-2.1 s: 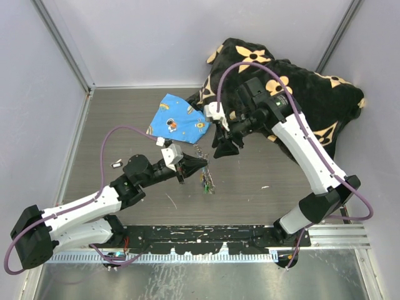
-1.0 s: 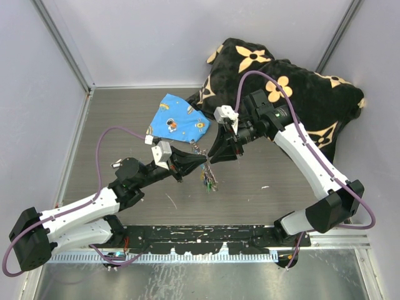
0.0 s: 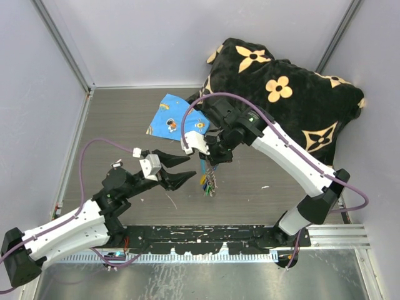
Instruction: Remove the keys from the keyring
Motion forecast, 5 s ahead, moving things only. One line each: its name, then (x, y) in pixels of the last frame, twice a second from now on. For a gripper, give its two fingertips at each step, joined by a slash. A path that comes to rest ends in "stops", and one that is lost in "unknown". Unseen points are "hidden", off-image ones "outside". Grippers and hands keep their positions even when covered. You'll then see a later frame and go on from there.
keyring with colorful keys: (208, 174) (215, 174) (216, 175) (216, 175) (217, 175) (217, 175) (215, 174) (214, 172) (211, 167) (210, 164) (210, 162)
robot's left gripper: (191, 158)/(196, 171) (203, 163)/(206, 171) (211, 158)/(213, 163) (212, 160)/(214, 165) (213, 164)/(215, 169) (215, 165)/(216, 167) (213, 165)/(214, 166) (211, 163)/(212, 164) (209, 158)/(209, 159) (208, 154)/(208, 155) (207, 152)/(208, 152)
robot's right gripper: (212, 163)/(212, 163) (221, 160)/(221, 160) (218, 163)/(218, 163) (217, 164)/(217, 164) (216, 164)/(216, 164) (216, 165)/(216, 165) (216, 165)/(216, 164) (221, 160)/(219, 152) (219, 161)/(217, 152) (216, 162)/(214, 152) (213, 158)/(211, 152)

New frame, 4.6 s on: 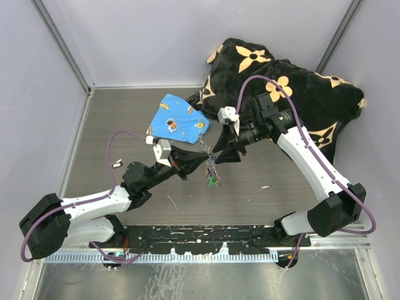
keyring with colorful keys: (210, 163) (210, 161) (205, 162) (207, 160) (207, 160) (208, 161) (210, 161) (220, 162) (230, 163) (233, 162) (231, 166)
robot's left gripper: (208, 154)/(208, 154) (207, 151)/(207, 152) (206, 148)/(207, 149) (206, 147)/(207, 148) (206, 147)/(207, 148) (206, 148)/(207, 148) (207, 148)/(207, 149) (196, 147)/(202, 155) (189, 157)/(196, 171) (206, 160)/(209, 166) (216, 153)/(219, 159)
robot's right gripper: (215, 162)/(213, 152) (211, 156)/(211, 154) (209, 158)/(209, 158) (212, 158)/(212, 152) (210, 156)/(209, 150) (208, 155)/(208, 149) (208, 152)/(208, 152) (211, 152)/(211, 152) (222, 151)/(222, 151) (232, 152)/(232, 152) (228, 156)/(228, 156)

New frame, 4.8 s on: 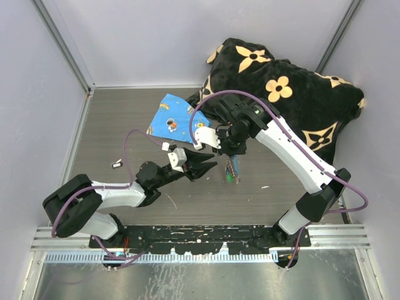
keyring with colorful keys: (232, 165) (228, 167) (224, 169) (224, 169) (224, 168) (222, 165) (219, 161) stops
robot's left gripper: (214, 155)/(217, 162) (220, 154)/(222, 160) (221, 154)/(224, 159) (223, 155)/(224, 159) (224, 157)/(224, 158) (221, 154)/(221, 155) (218, 152)/(218, 152) stops
robot's right gripper: (230, 154)/(230, 154) (227, 157)/(227, 157) (226, 157)/(226, 157) (225, 156)/(225, 156) (226, 158)/(226, 157) (229, 152)/(228, 143) (225, 152)/(224, 145) (223, 152)/(222, 146) (222, 153)/(221, 148) (220, 152)/(220, 151) (220, 153)/(219, 151)

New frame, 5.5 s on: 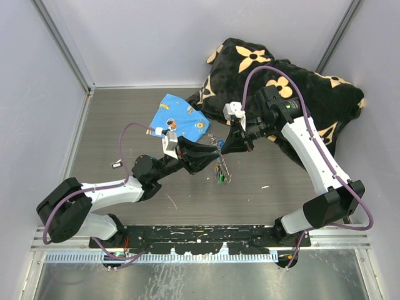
robot's left gripper: (216, 147)/(218, 153) (213, 155)/(216, 163) (220, 157)/(222, 162) (221, 155)/(223, 161) (221, 155)/(223, 161) (222, 154)/(223, 159) (223, 155)/(224, 158) (224, 157)/(224, 158) (220, 156)/(220, 157) (218, 153)/(218, 154) (217, 150)/(218, 151)
robot's right gripper: (221, 152)/(221, 152) (224, 153)/(224, 153) (227, 154)/(226, 154) (226, 155)/(226, 155) (225, 155)/(225, 155) (225, 156)/(225, 156) (225, 156)/(225, 156) (225, 158)/(225, 157) (228, 154)/(226, 143) (223, 158)/(220, 148) (222, 154)/(220, 146)

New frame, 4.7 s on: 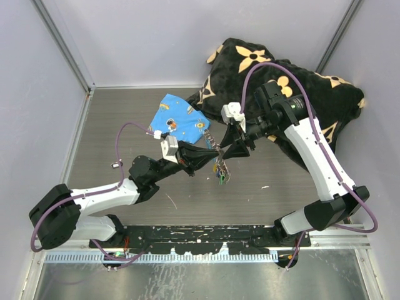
keyring with colorful keys: (219, 160) (217, 160) (216, 161) (216, 161) (217, 160) (217, 159) (219, 160) (223, 161) (224, 166) stops
robot's left gripper: (217, 151)/(218, 152) (217, 150)/(217, 151) (216, 148)/(216, 149) (217, 147)/(218, 148) (217, 147)/(217, 148) (217, 147)/(217, 148) (213, 147)/(215, 153) (200, 152)/(207, 166) (216, 155)/(219, 164) (221, 153)/(223, 159) (222, 157)/(223, 158)
robot's right gripper: (222, 157)/(220, 147) (222, 150)/(221, 147) (222, 150)/(222, 149) (222, 152)/(221, 151) (221, 153)/(221, 151) (220, 153)/(219, 150) (222, 150)/(222, 150) (225, 154)/(225, 154) stops

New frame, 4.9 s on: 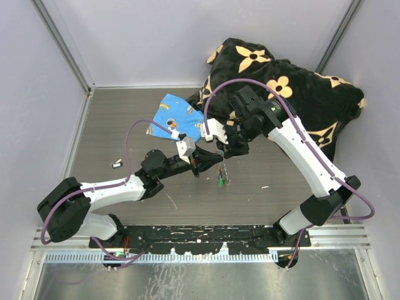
keyring with colorful keys: (222, 167) (219, 162) (219, 159) (217, 158) (219, 155) (221, 152) (220, 158) (220, 161) stops
robot's left gripper: (222, 157)/(223, 157) (220, 153)/(220, 154) (218, 148)/(218, 149) (216, 146)/(216, 147) (215, 145)/(216, 146) (209, 142)/(212, 152) (215, 156)/(216, 162) (216, 155)/(218, 162) (219, 153)/(221, 159) (221, 152)/(222, 157) (222, 153)/(222, 155)
robot's right gripper: (225, 157)/(225, 157) (226, 156)/(225, 150) (224, 153)/(222, 145) (219, 150)/(218, 145) (217, 147)/(217, 147) (222, 143)/(222, 143) (224, 150)/(224, 150) (224, 152)/(224, 152) stops

